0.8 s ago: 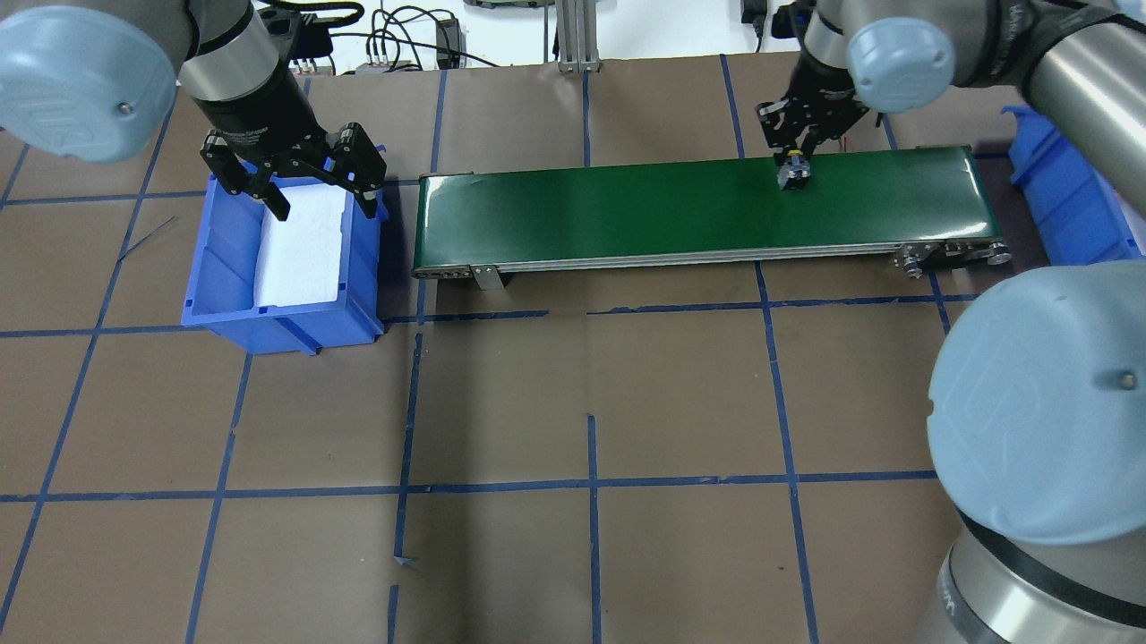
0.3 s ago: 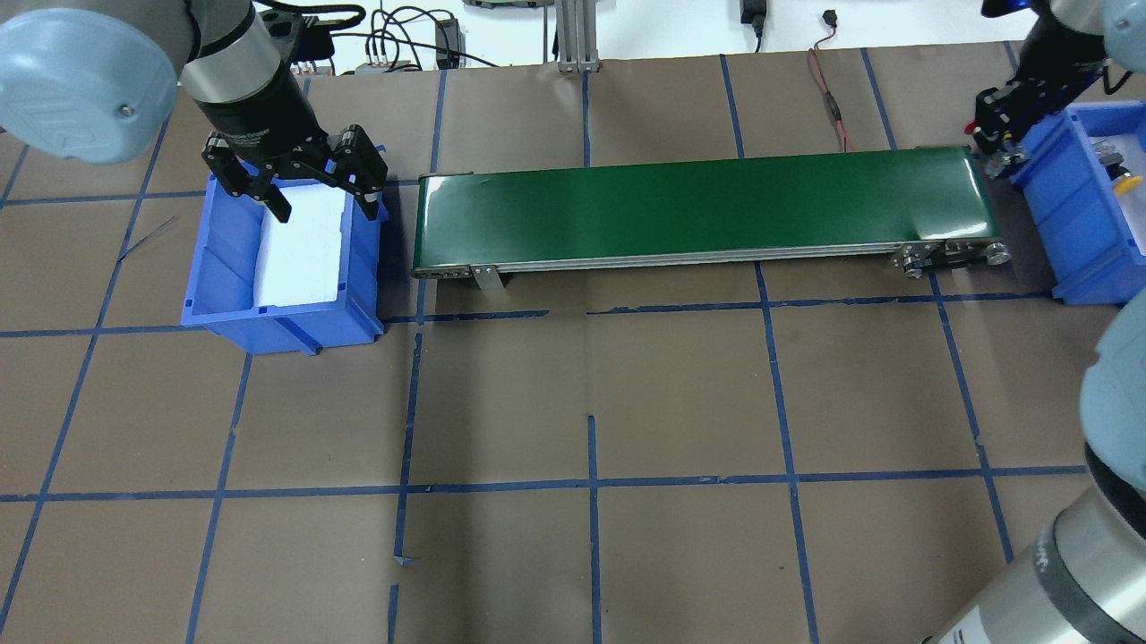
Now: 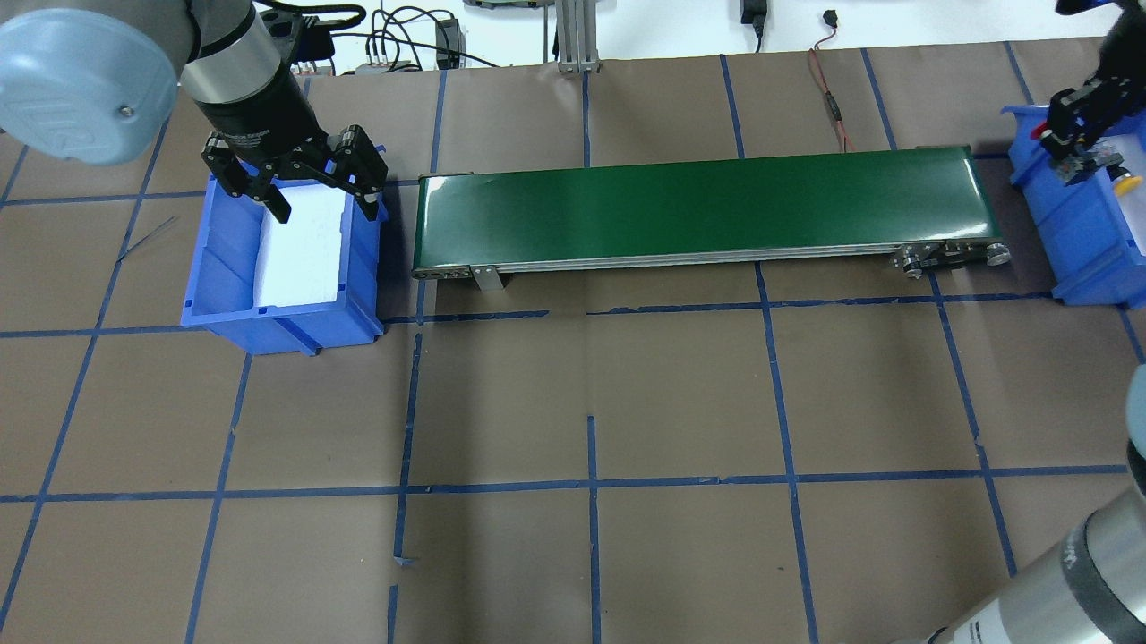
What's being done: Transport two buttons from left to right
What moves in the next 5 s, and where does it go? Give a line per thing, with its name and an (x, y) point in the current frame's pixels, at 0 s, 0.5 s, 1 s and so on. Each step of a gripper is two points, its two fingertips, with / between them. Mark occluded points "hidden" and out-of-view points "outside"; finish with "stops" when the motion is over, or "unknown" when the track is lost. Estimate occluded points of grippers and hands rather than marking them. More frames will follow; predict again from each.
red-capped push button: (1067, 157) hidden hidden (1141, 191) (1138, 199) stops
robot's left gripper: (292, 217)/(372, 214) (284, 221)/(364, 218) (278, 215)/(358, 212) (264, 210)/(344, 209) (259, 198)/(340, 197) (260, 204)/(341, 202) stops
robot's right gripper: (1068, 154)/(1092, 146) outside outside outside (1142, 202)/outside (1133, 209)/outside (1129, 211)/outside (1124, 208)/outside (1140, 170)/outside (1076, 94)/(1133, 64) (876, 60)/(947, 37)

